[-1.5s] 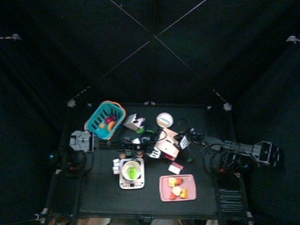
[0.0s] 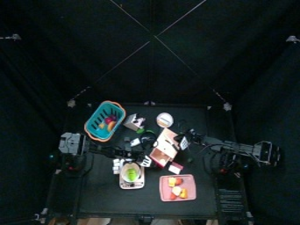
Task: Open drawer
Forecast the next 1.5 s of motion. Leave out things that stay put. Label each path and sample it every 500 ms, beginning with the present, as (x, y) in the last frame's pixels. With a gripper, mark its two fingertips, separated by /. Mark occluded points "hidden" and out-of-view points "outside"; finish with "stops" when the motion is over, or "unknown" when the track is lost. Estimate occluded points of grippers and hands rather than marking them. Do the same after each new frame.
left gripper: (157, 166)/(157, 164) (156, 167)/(156, 166) (155, 169)/(156, 166) (153, 171)/(156, 165)

